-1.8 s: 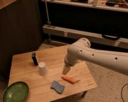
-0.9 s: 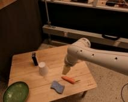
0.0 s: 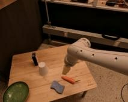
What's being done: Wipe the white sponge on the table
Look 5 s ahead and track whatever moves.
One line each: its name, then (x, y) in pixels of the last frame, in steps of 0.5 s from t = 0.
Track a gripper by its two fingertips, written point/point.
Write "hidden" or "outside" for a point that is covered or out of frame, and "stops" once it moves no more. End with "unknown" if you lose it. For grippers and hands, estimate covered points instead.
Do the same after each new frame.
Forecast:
robot's right gripper: (63, 72)/(66, 57) (64, 73)/(68, 58) (67, 78)/(72, 64) (64, 81)/(69, 67) (60, 87)/(64, 72) (58, 91)/(61, 75) (57, 96)/(59, 80) (56, 95)/(58, 80) (57, 94)/(59, 80) (57, 92)/(58, 83) (57, 90)/(58, 83)

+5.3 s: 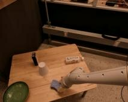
blue sponge: (57, 86) (56, 77) (56, 72) (55, 70) (54, 69) (55, 68) (60, 66) (66, 67) (62, 73) (58, 80) (55, 84)
robot's right gripper: (57, 87)/(58, 81) (57, 77)/(58, 71) (57, 73)/(58, 68) (56, 74)/(57, 68) (56, 70)/(56, 68) (55, 67)/(55, 65) (60, 65)/(60, 63) (66, 67)/(67, 65) (67, 74)/(67, 71) (63, 84)/(63, 81) (54, 83)/(54, 81)

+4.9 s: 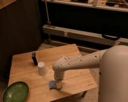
blue sponge: (55, 85) (51, 81) (52, 76) (56, 72) (60, 70) (64, 73) (69, 77) (67, 83) (64, 87) (60, 84) (56, 80)
robot's right gripper: (56, 84)/(56, 82) (50, 80)/(49, 77) (52, 74)/(52, 72) (53, 74)/(53, 71) (62, 67)/(62, 64) (70, 68)/(70, 66) (72, 74)/(72, 71) (69, 84)/(69, 81) (64, 85)/(63, 82) (54, 85)/(54, 82) (54, 81)/(53, 78)

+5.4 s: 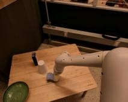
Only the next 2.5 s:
blue sponge: (53, 78) (53, 74) (58, 72) (65, 71) (70, 73) (70, 80)
robot's right gripper: (53, 76)/(53, 73) (54, 72)/(54, 70) (58, 70)/(58, 68) (65, 70)/(65, 68) (71, 72)/(71, 70) (71, 78)/(71, 76)

